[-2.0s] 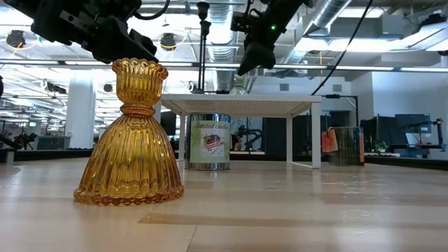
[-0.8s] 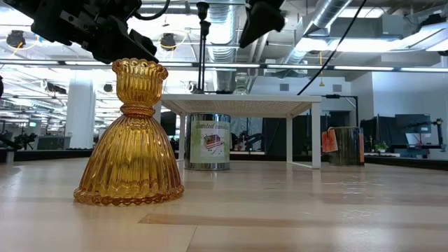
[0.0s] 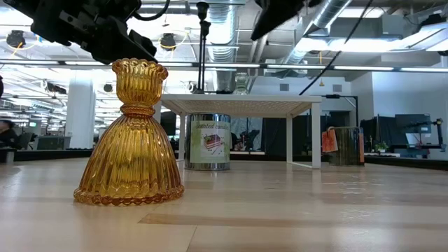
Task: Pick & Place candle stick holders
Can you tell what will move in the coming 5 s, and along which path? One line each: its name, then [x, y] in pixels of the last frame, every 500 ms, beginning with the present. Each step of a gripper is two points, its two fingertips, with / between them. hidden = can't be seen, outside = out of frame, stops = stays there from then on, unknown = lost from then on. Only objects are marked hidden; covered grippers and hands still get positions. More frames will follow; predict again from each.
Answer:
amber glass candlestick holder: [130, 134] [130, 134] [130, 134] [211, 137] [292, 139] [292, 139] [292, 139] [292, 139] [292, 139] [307, 141] [315, 142]
robot's left gripper: [157, 73]/[157, 72] [121, 94]/[121, 94] [109, 115]/[109, 115] [202, 126]/[202, 126] [264, 111]/[264, 111] [254, 132]/[254, 132] [245, 94]/[244, 94] [259, 93]/[259, 93] [305, 122]/[305, 122] [321, 134]/[321, 134] [305, 113]/[305, 113]
robot's right gripper: [253, 39]/[252, 39] [274, 42]/[274, 42] [278, 38]/[278, 38] [287, 50]/[287, 50] [291, 55]/[291, 55] [301, 76]/[301, 76] [315, 88]/[315, 88] [312, 79]/[312, 79] [309, 56]/[309, 56] [310, 55]/[310, 55] [345, 85]/[345, 85]

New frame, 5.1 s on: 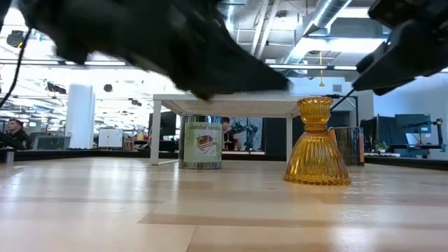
robot's left gripper: [284, 91]/[284, 91] [151, 53]/[150, 53] [120, 61]/[119, 61] [118, 73]/[118, 73] stops
robot's right gripper: [355, 85]/[355, 85] [373, 99]/[373, 99] [358, 123]/[351, 126] [327, 127]/[316, 139] [301, 125]/[294, 136] [298, 127]/[295, 131] [293, 127]/[291, 132] [293, 128]/[291, 132] [294, 128]/[292, 132] [295, 129]/[292, 135] [296, 130]/[292, 137]

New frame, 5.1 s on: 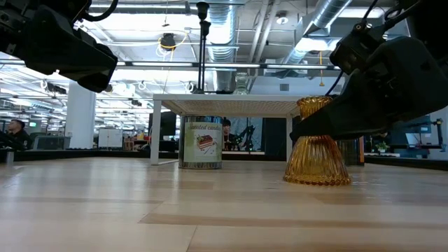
amber glass candlestick holder: [316, 142] [316, 142] [316, 142] [315, 142] [315, 140] [308, 132] [277, 104] [251, 63] [244, 44] [242, 66] [245, 74]
robot's right gripper: [297, 130]/[292, 137] [296, 129]/[292, 136] [295, 129]/[292, 136] [295, 129]/[292, 135] [293, 127]/[291, 132] [290, 125]/[288, 130] [267, 102]/[266, 109] [232, 46]/[235, 53] [233, 21]/[237, 28] [230, 60]/[235, 65] [235, 73]/[240, 77]

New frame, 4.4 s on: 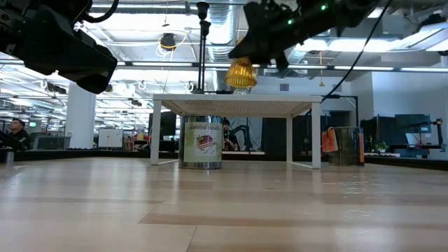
amber glass candlestick holder: [242, 64] [245, 72] [248, 80] [248, 80] [242, 82] [241, 81] [244, 79] stops
robot's left gripper: [118, 74]/[118, 74] [118, 75]/[117, 74] [118, 75]/[117, 74] [118, 75]/[117, 74] [118, 75]/[117, 74] [118, 75]/[117, 75] [118, 75]/[117, 75] [118, 75]/[117, 75] [117, 76]/[117, 76] [117, 76]/[117, 76] [106, 72]/[106, 72]
robot's right gripper: [230, 55]/[235, 60] [234, 71]/[239, 75] [237, 76]/[242, 80] [237, 77]/[242, 80] [231, 81]/[236, 85] [231, 81]/[237, 85] [230, 80]/[238, 87] [228, 80]/[239, 88] [227, 67]/[237, 74] [239, 32]/[246, 40] [257, 33]/[258, 34]

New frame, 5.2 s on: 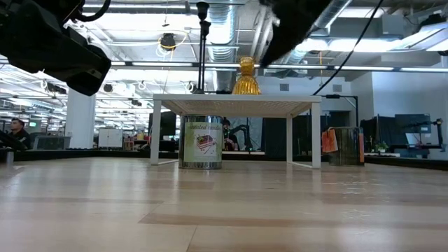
robot's left gripper: [106, 72]/[105, 71] [106, 72]/[105, 71] [106, 72]/[105, 71] [106, 72]/[105, 71] [106, 72]/[105, 71] [106, 72]/[105, 71] [106, 72]/[105, 71] [106, 72]/[105, 71] [140, 107]/[140, 107] [178, 125]/[178, 125] [182, 122]/[182, 122]
robot's right gripper: [262, 64]/[262, 64] [256, 80]/[256, 80] [252, 77]/[252, 77] [258, 83]/[258, 83] [255, 83]/[255, 83] [267, 86]/[267, 86] [287, 67]/[287, 67] [316, 75]/[316, 75] [310, 81]/[310, 81] [309, 86]/[309, 86] [311, 85]/[311, 85]

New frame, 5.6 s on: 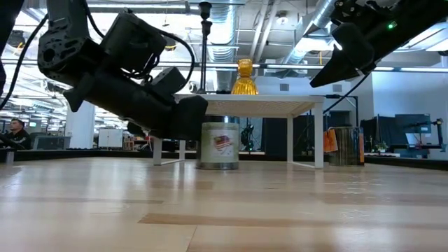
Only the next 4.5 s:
amber glass candlestick holder: [245, 79] [253, 79] stops
scented candle tin with green label: [218, 142] [240, 142] [245, 141] stops
white metal shelf: [239, 130] [248, 130] stops
robot's left gripper: [200, 141]/[200, 141] [217, 135]/[217, 135] [194, 118]/[194, 118] [188, 118]/[189, 118] [183, 115]/[183, 115] [181, 110]/[181, 110] [165, 43]/[165, 43] [146, 30]/[146, 30] [155, 20]/[155, 20] [156, 22]/[156, 21]
robot's right gripper: [311, 84]/[311, 84] [312, 81]/[312, 81] [310, 67]/[310, 67] [309, 65]/[309, 65] [309, 65]/[309, 65] [309, 66]/[309, 66] [310, 65]/[310, 65] [300, 74]/[300, 74] [296, 54]/[296, 54] [297, 18]/[297, 18]

